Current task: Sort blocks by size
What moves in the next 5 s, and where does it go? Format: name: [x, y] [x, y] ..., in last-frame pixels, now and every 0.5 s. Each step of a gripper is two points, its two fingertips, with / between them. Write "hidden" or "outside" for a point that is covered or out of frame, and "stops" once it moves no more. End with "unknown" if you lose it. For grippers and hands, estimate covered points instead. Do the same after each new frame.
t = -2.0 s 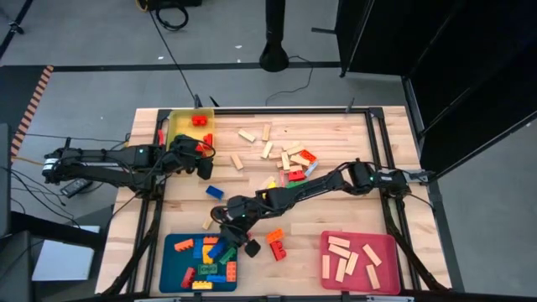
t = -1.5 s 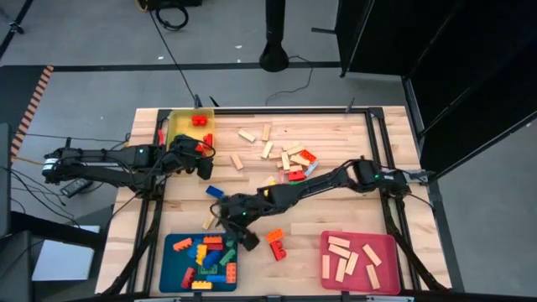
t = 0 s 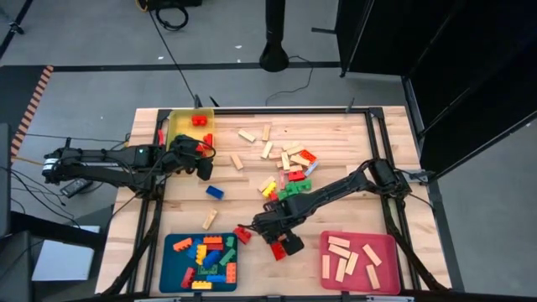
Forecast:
orange toy brick: [274, 236] hidden hidden hidden [216, 249] [214, 246] stops
robot's right gripper: [282, 243]/[274, 227] [279, 240]/[273, 228] [275, 228]/[271, 220] [229, 226]/[225, 217] [221, 256]/[215, 249] [222, 257]/[210, 237] [264, 228]/[265, 209] [270, 240]/[278, 222] [270, 255]/[280, 239] [275, 252]/[283, 239] [283, 243]/[283, 242]

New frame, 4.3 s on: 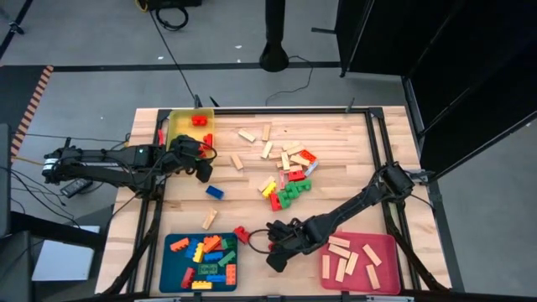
red number block: [277, 251] hidden hidden hidden hidden hidden hidden [180, 192] [211, 184] stops
blue toy brick: [215, 192] [215, 192] [215, 192] [215, 192] [215, 192] [215, 192] [215, 192] [219, 195] [241, 204] stops
robot's right gripper: [270, 254]/[280, 240] [280, 247]/[284, 240] [276, 241]/[278, 236] [291, 260]/[290, 241] [291, 264]/[292, 243] [289, 244]/[290, 240] [273, 218]/[274, 214] [237, 160]/[237, 160] [236, 153]/[236, 151] [237, 200]/[231, 186] [242, 213]/[231, 201]

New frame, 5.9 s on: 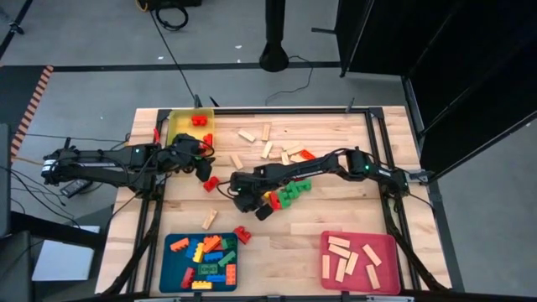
blue toy brick: hidden [216, 213] [216, 228] [218, 249] [208, 263] stops
robot's left gripper: [206, 150]/[215, 158] [206, 150]/[215, 158] [210, 162]/[215, 172] [207, 159]/[213, 170] [200, 163]/[207, 172] [202, 172]/[210, 181] [205, 174]/[213, 184] [211, 184]/[214, 189] [225, 175]/[228, 180] [206, 129]/[210, 133] [184, 128]/[193, 132]
robot's right gripper: [246, 209]/[242, 203] [222, 208]/[218, 200] [212, 246]/[206, 238] [214, 258]/[205, 246] [219, 240]/[209, 222] [252, 200]/[246, 182] [268, 190]/[264, 173] [268, 189]/[265, 173] [278, 185]/[275, 171] [299, 169]/[298, 155] [306, 175]/[305, 161]

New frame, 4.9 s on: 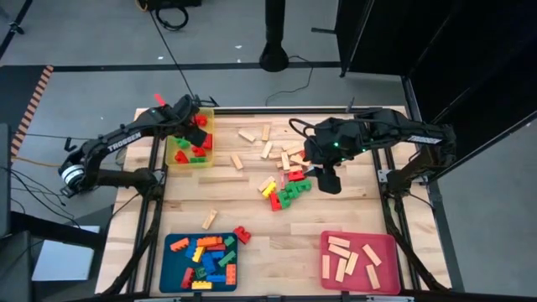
robot's left gripper: [185, 129]/[192, 132] [186, 130]/[202, 139] [198, 133]/[212, 141] [222, 132]/[231, 138] [241, 132]/[246, 140] [253, 133]/[252, 144] [245, 144]/[252, 158] [232, 140]/[245, 152] [222, 147]/[237, 157] [232, 159]/[249, 159] [228, 160]/[244, 157]
robot's right gripper: [305, 175]/[304, 161] [309, 172]/[308, 158] [310, 171]/[309, 158] [310, 171]/[309, 158] [316, 177]/[313, 164] [343, 161]/[339, 147] [335, 165]/[334, 154] [330, 168]/[329, 156] [326, 154]/[327, 142] [331, 154]/[332, 142] [344, 155]/[344, 143]

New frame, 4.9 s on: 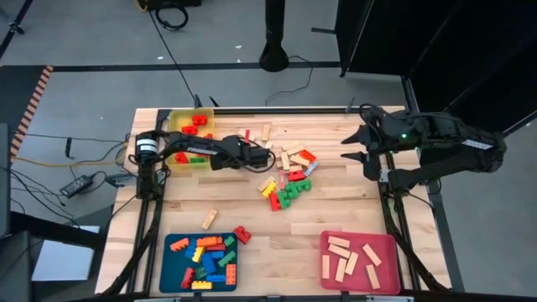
robot's left gripper: [228, 157]/[245, 154] [235, 163]/[245, 161] [243, 161]/[247, 161] [299, 166]/[302, 170] [323, 209]/[323, 215] [340, 232]/[340, 238] [343, 242]/[341, 255] [330, 176]/[334, 194] [272, 114]/[282, 123] [272, 120]/[276, 132] [255, 135]/[255, 146]
robot's right gripper: [341, 156]/[341, 144] [347, 156]/[347, 143] [351, 152]/[351, 139] [364, 135]/[368, 124] [365, 130]/[370, 120] [364, 130]/[369, 121] [364, 133]/[369, 124] [365, 136]/[369, 127] stops

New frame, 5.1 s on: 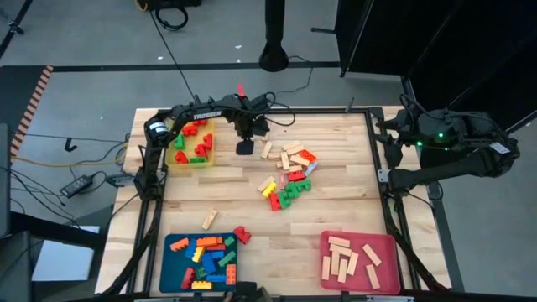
robot's left gripper: [252, 137]/[251, 148] [251, 127]/[249, 139] [247, 130]/[247, 140] [259, 121]/[260, 127] [207, 79]/[211, 88] [164, 88]/[168, 97] [145, 77]/[146, 88] [101, 47]/[107, 52] [108, 42]/[113, 49] [115, 39]/[120, 49] [97, 20]/[110, 29]
robot's right gripper: [369, 136]/[374, 126] [369, 132]/[375, 122] [370, 126]/[377, 116] [351, 113]/[359, 103] [277, 132]/[280, 121] [252, 136]/[255, 128] [307, 74]/[306, 63] [362, 50]/[363, 37] [363, 39]/[364, 28] [414, 11]/[422, 1] [416, 1]/outside

